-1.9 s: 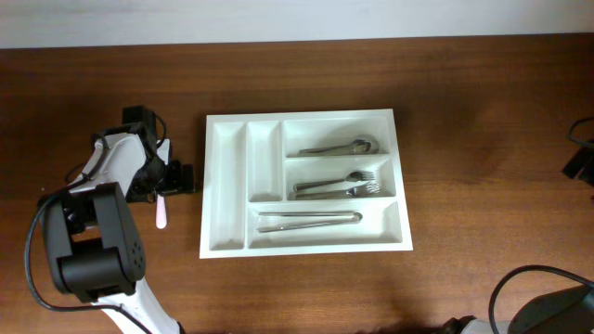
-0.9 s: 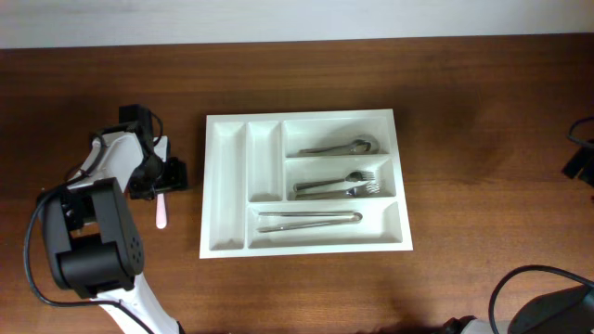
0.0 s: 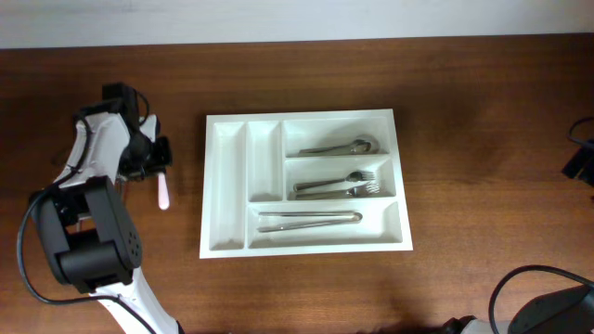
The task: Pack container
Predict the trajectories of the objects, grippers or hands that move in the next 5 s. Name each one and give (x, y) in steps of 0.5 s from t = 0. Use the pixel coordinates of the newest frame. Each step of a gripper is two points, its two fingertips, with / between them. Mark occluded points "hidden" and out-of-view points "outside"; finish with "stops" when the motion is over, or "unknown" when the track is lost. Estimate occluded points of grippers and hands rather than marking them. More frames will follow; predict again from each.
pale pink plastic knife: (162, 175) (217, 146) (240, 149) (255, 160) (265, 168) stops
robot's left gripper: (161, 169)/(163, 169) (214, 132)/(217, 132) (269, 147)/(273, 147) (265, 147)/(274, 146) (242, 139)/(267, 139) (121, 140)/(171, 137) (91, 154)/(138, 144) (107, 177)/(151, 171) (98, 194)/(142, 184) (100, 194)/(143, 185) (106, 197)/(148, 191)

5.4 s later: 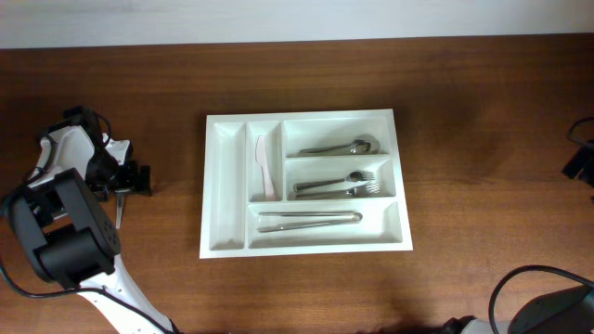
small metal teaspoon: (121, 198) (121, 198) (123, 198) (129, 198) (166, 166) (213, 161) (230, 172) (232, 178) stops
robot's left gripper: (108, 199)/(149, 194) (108, 197)/(149, 192) (127, 195)/(130, 195) (132, 198)/(132, 198) (164, 150)/(164, 150) (222, 158)/(222, 158) (220, 159)/(235, 158) (162, 152)/(206, 151) (67, 186)/(113, 171) (54, 214)/(98, 197) (52, 201)/(95, 186)

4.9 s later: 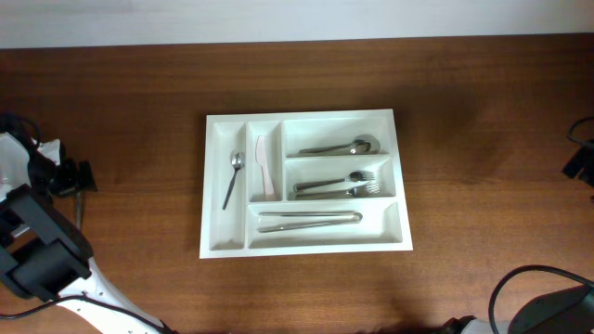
robot's left gripper: (52, 204)/(95, 188) (51, 194)/(94, 183) (49, 192)/(92, 181) (48, 192)/(92, 182) (61, 207)/(104, 198) (61, 212)/(104, 204) (60, 211)/(103, 203) (63, 209)/(105, 201) (64, 210)/(106, 202) (77, 204)/(92, 202) (84, 203)/(84, 203)

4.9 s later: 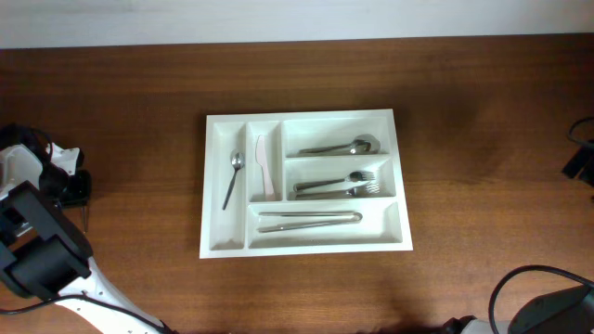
small metal teaspoon: (84, 204) (107, 180) (157, 163) (218, 166) (230, 174) (228, 179) stops
robot's left gripper: (84, 203)/(84, 203) (92, 193)/(92, 193) (171, 159)/(171, 159) (231, 166)/(231, 166) (233, 166)/(238, 165) (212, 150)/(252, 149) (155, 98)/(206, 99) (118, 157)/(184, 162) (109, 290)/(174, 287) (124, 326)/(180, 313) (113, 282)/(178, 282)

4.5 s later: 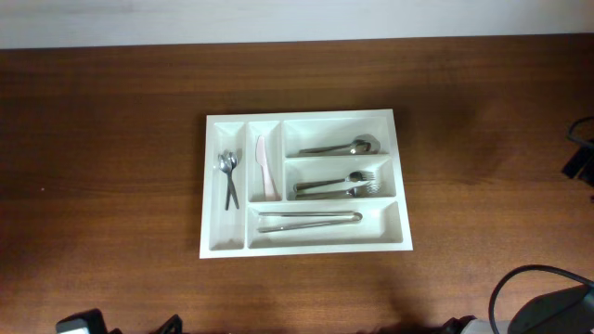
robot's left gripper: (124, 326)/(180, 313) (113, 282)/(178, 282) (134, 227)/(197, 238) (140, 209)/(198, 214) (147, 205)/(201, 210) (152, 209)/(204, 213) stops
robot's right gripper: (569, 167)/outside (569, 167)/outside (569, 167)/outside (569, 167)/outside (569, 167)/outside (569, 167)/outside (569, 167)/outside (569, 167)/outside (570, 168)/outside (590, 141)/outside (541, 78)/outside

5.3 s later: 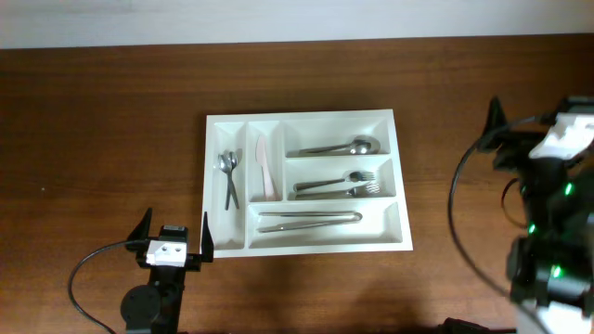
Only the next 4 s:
robot's right gripper: (494, 102)/(557, 103) (465, 158)/(532, 152) (453, 185)/(520, 176) (435, 198)/(499, 184) (418, 198)/(472, 186) (406, 209)/(454, 199) stops

